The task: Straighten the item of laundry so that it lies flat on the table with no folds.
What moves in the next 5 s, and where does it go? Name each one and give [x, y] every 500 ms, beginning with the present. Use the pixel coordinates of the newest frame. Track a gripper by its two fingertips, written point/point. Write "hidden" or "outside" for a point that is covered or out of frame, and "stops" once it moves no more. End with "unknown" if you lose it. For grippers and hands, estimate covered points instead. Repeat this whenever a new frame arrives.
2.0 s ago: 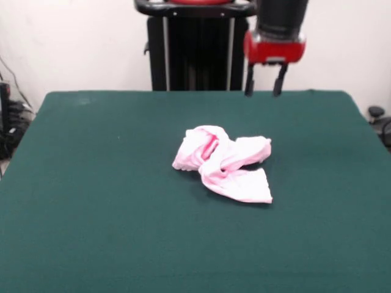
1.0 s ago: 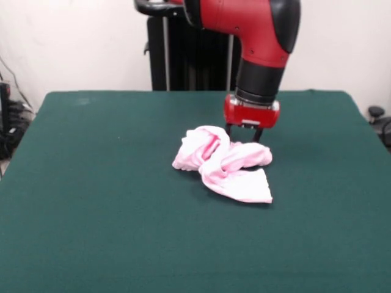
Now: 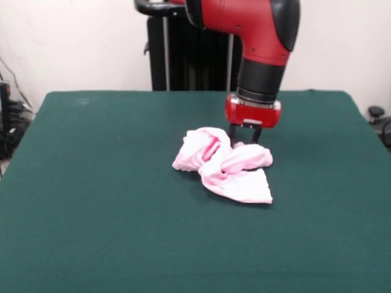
pink pants: [224, 165] [225, 165] [224, 159] [231, 138] [246, 123] [242, 115] [199, 106] [129, 95] [66, 94] [51, 109] [86, 117]
gripper: [250, 155]/[235, 153] [246, 156]/[246, 156] [245, 152]/[245, 152] [259, 92]/[259, 92] [273, 60]/[273, 60] [264, 47]/[264, 47] [211, 34]/[211, 34] [118, 27]/[118, 27] [45, 26]/[45, 26] [40, 42]/[40, 42] [110, 55]/[110, 55]

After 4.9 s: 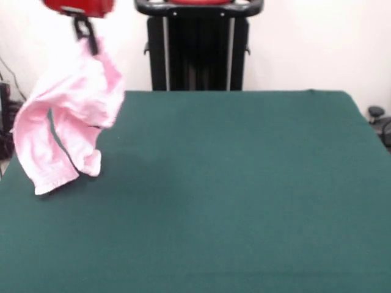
pink pants: [66, 117] [164, 118] [258, 114] [338, 111] [357, 104] [307, 104] [266, 128] [261, 128] [254, 126] [247, 120] [244, 118]
gripper: [92, 53]/[92, 53] [200, 51]/[200, 51] [302, 38]/[302, 38] outside outside [307, 40]/[307, 40] [240, 68]/[240, 68] [230, 75]/[230, 75] [216, 91]/[216, 91] [203, 93]/[203, 93] [199, 92]/[199, 92]

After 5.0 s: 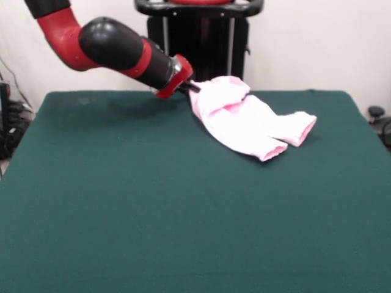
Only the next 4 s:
pink pants: [244, 118] [242, 116] [235, 114] [232, 114] [232, 114] [232, 114] [231, 114] stops
gripper: [199, 92]/[199, 92] [195, 91]/[195, 91] [184, 93]/[184, 93] [178, 93]/[178, 93] [178, 94]/[178, 94] [179, 93]/[177, 94] [184, 84]/[172, 95] [163, 95]/[149, 103] [127, 106]/[111, 112]

